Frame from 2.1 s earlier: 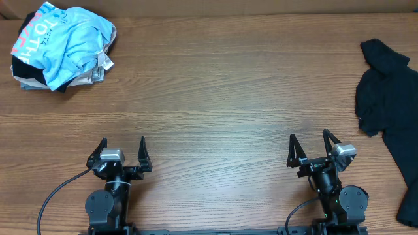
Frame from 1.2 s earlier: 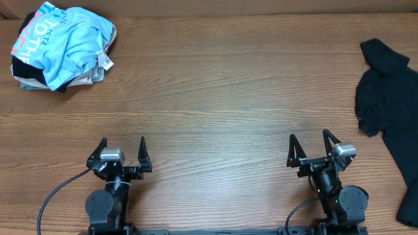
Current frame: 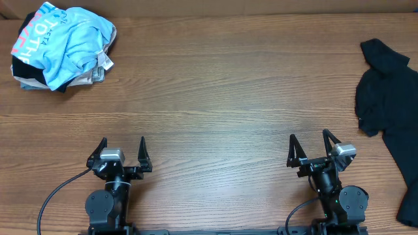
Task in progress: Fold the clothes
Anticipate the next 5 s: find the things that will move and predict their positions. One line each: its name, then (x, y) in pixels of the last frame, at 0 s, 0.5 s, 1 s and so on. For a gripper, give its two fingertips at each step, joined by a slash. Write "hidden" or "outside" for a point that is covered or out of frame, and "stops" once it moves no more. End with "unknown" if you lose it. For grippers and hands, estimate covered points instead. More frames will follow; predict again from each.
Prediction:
robot's left gripper: (107, 139)/(142, 138) (107, 139)/(142, 138) (107, 139)/(142, 138) (107, 139)/(142, 138) (107, 139)/(142, 138) (107, 139)/(142, 138) (107, 139)/(142, 138) (101, 140)/(138, 138) (111, 133)/(147, 138) (97, 107)/(138, 113) (109, 90)/(146, 93)
robot's right gripper: (292, 135)/(324, 131) (292, 135)/(324, 131) (292, 135)/(324, 131) (292, 135)/(324, 131) (292, 135)/(324, 131) (292, 135)/(324, 131) (292, 135)/(324, 131) (292, 135)/(323, 130) (303, 131)/(338, 124) (327, 80)/(371, 81) (344, 59)/(378, 77)

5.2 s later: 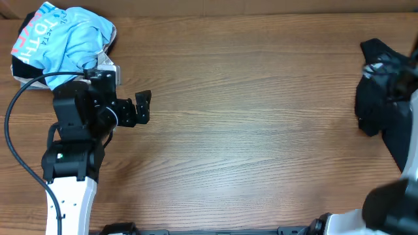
black t-shirt: (396, 112) (396, 112) (396, 112) (391, 106) (313, 118) (251, 127) (251, 127) (251, 127) (249, 126) (240, 118) (236, 113)
robot's left gripper: (115, 91)/(149, 93) (123, 94)/(155, 94) (127, 94)/(154, 94) (114, 64)/(142, 64) (85, 72)/(123, 70) (78, 77)/(118, 75) (139, 76)/(168, 87) (202, 97)/(219, 115) (193, 101)/(212, 116) (183, 86)/(205, 95) (149, 66)/(177, 71)
robot's right gripper: (374, 77)/(398, 104) (366, 102)/(383, 127) (364, 125)/(364, 126) (348, 94)/(349, 95) (220, 112)/(223, 111) (210, 121)/(230, 119) (267, 98)/(293, 104) (280, 137)/(303, 147) (281, 150)/(300, 162) (296, 106)/(312, 119) (295, 99)/(319, 116)

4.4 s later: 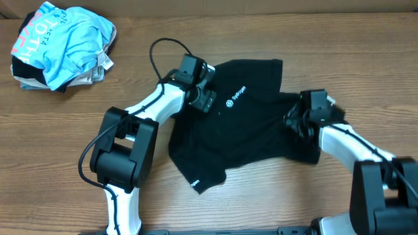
black t-shirt: (241, 119) (237, 114) (232, 108) (230, 104) (230, 104) (230, 104) (230, 104) (230, 104) (235, 97) (238, 92) (238, 91)
robot's left gripper: (188, 89)/(209, 100) (151, 76)/(178, 80) (141, 45)/(175, 50) (138, 82)/(176, 81) (151, 149)/(177, 144) (175, 170)/(200, 170) (178, 177)/(201, 178) (186, 177)/(187, 178) (168, 129)/(168, 129) (161, 105)/(161, 105) (160, 105)/(160, 105)
robot's right gripper: (292, 116)/(308, 129) (294, 99)/(318, 115) (321, 71)/(353, 92) (335, 103)/(367, 130) (323, 109)/(351, 134) (320, 108)/(348, 132) (320, 108)/(348, 132) (321, 109)/(348, 132) (311, 129)/(336, 148) (306, 141)/(323, 155) (313, 162)/(313, 162)

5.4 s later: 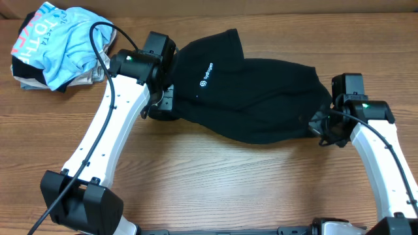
black t-shirt: (237, 91) (237, 89) (237, 89) (238, 90) (239, 92) (230, 81) (220, 118) (219, 134) (232, 120) (238, 114) (238, 114)
robot's left gripper: (153, 105)/(153, 105) (155, 97)/(155, 97) (155, 95)/(156, 95) (155, 95)/(156, 95) (153, 95)/(154, 95) (125, 60)/(125, 60) (78, 53)/(78, 53) (63, 79)/(63, 79) (136, 59)/(136, 59) (164, 55)/(164, 55) (165, 54)/(165, 54)
robot's right gripper: (319, 130)/(319, 130) (310, 102)/(321, 110) (301, 127)/(319, 139) (302, 136)/(311, 144) (309, 146)/(309, 146) (362, 90)/(362, 90) (414, 104)/(414, 104) (400, 135)/(400, 135) (364, 104)/(364, 104) (328, 85)/(329, 86) (322, 79)/(330, 84)

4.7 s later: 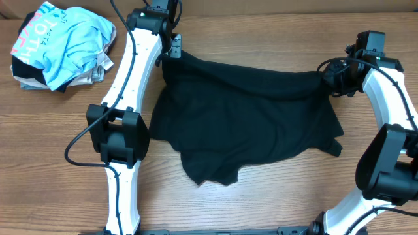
black t-shirt: (238, 114) (238, 114) (238, 114) (236, 110) (235, 106) (234, 114) stops
robot's left gripper: (165, 54)/(165, 54) (165, 54)/(165, 54) (165, 54)/(165, 54) (162, 46)/(162, 46) (159, 25)/(159, 25) (163, 74)/(163, 74) (139, 65)/(175, 66) (178, 138)/(209, 140) (205, 165)/(224, 174) (203, 173)/(218, 183) (202, 150)/(219, 163)
robot's right gripper: (325, 80)/(327, 82) (319, 82)/(328, 88) (313, 86)/(319, 90) (324, 72)/(324, 72) (334, 41)/(334, 41) (330, 78)/(331, 79) (353, 76)/(368, 87) (343, 115)/(361, 131) (338, 116)/(356, 131) stops

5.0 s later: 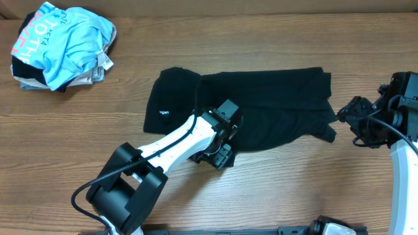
black t-shirt: (234, 113) (234, 113) (234, 113) (234, 113) (234, 113) (234, 113) (231, 116) (230, 118) (229, 120) (227, 122) (227, 117)
robot's left gripper: (202, 150)/(219, 163) (206, 149)/(222, 160) (187, 116)/(211, 126) (204, 131)/(226, 147) (212, 154)/(226, 168) (216, 157)/(225, 167) (198, 170)/(198, 170) (203, 155)/(204, 155) (197, 151)/(197, 151) (180, 156)/(180, 156) (181, 127)/(181, 127)
robot's right gripper: (339, 113)/(357, 128) (340, 112)/(358, 128) (336, 117)/(353, 133) (336, 116)/(353, 131) (336, 116)/(353, 131) (336, 115)/(353, 130) (335, 120)/(352, 134) (310, 150)/(322, 161) (310, 151)/(318, 159) (316, 168)/(316, 168) (324, 134)/(324, 134)

